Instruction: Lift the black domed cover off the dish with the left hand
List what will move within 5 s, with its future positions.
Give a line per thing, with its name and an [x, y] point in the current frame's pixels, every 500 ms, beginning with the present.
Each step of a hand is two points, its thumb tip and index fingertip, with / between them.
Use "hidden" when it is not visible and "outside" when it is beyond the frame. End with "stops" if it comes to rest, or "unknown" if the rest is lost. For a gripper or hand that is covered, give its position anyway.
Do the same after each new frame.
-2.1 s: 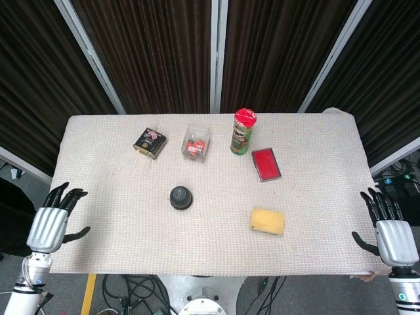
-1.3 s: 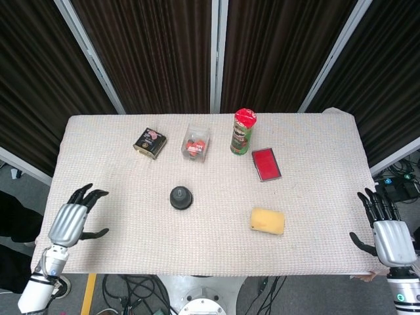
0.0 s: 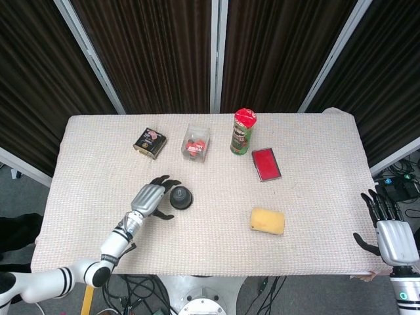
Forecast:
black domed cover: [180, 196] [180, 196] [180, 196] [180, 196] [180, 196] [180, 196] [182, 195] [173, 190] [158, 171] [146, 147] [137, 136]
black dish with dice: [181, 199] [181, 199] [181, 199] [181, 199] [181, 199] [181, 199] [182, 198] [174, 192] [160, 172] [149, 148] [140, 138]
left robot hand: [174, 217]/[181, 182] [177, 213]/[185, 180] [179, 214]/[187, 181] [180, 214]/[188, 182] [181, 214]/[188, 182] [182, 212]/[189, 181] [184, 210]/[190, 183] [176, 205]/[181, 180] [162, 187]/[169, 160] [153, 165]/[160, 135] [146, 155]/[148, 123]
right robot hand: [354, 234]/[362, 194] [356, 234]/[364, 194] [359, 233]/[367, 193] stops

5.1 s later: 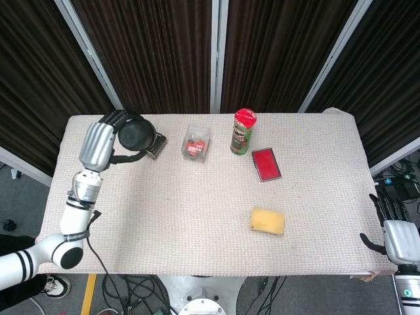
black domed cover: [135, 134] [147, 184] [148, 185] [180, 194] [132, 158] [170, 196] [146, 173] [182, 211] [162, 189] [168, 203] [162, 194]
black dish with dice: [138, 136] [148, 187] [150, 187] [182, 196] [133, 161] [171, 198] [148, 175] [183, 212] [164, 191] [169, 204] [163, 196]
left robot hand: [145, 153]/[145, 121] [148, 201]/[154, 175] [152, 201]/[157, 175] [182, 211]/[190, 183] [137, 174]/[138, 150] [171, 213]/[179, 186] [150, 188]/[154, 163] [181, 227]/[193, 201] [165, 204]/[171, 179] [170, 218]/[177, 193] [165, 209]/[170, 185]

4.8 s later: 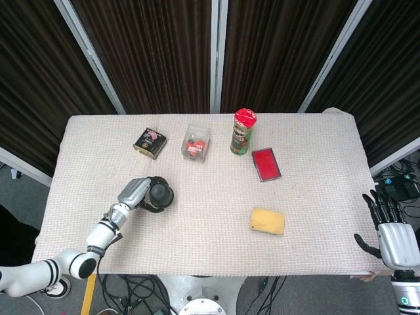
black domed cover: [160, 194] [166, 194] [167, 195] [167, 196] [167, 196] [167, 196] [167, 193] [148, 181] [136, 179] stops
left robot hand: [163, 209]/[168, 185] [168, 209]/[173, 185] [169, 210]/[174, 185] [168, 210]/[174, 185] [166, 210]/[174, 184] [163, 209]/[171, 184] [161, 206]/[170, 181] [146, 194]/[150, 170] [135, 192]/[137, 165] [134, 191]/[137, 153] [115, 215]/[116, 178]

